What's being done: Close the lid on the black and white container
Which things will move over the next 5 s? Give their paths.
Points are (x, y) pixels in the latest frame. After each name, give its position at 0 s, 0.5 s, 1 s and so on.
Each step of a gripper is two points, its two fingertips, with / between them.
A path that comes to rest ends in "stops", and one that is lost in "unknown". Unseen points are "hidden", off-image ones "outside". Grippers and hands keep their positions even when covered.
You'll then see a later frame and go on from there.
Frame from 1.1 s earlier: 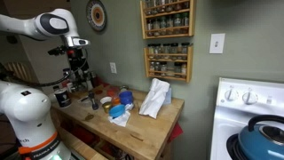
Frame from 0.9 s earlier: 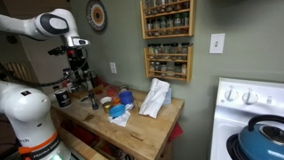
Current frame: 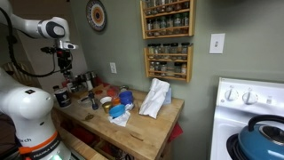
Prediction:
gripper: (69, 75)/(64, 73) (68, 75)/(63, 73) (64, 76)/(62, 72) (57, 82)/(56, 77) (57, 87)/(56, 81) (57, 87)/(57, 82) (58, 89)/(58, 83) (58, 90)/(58, 84) (59, 90)/(59, 84) (60, 89)/(60, 84) (61, 89)/(60, 84)

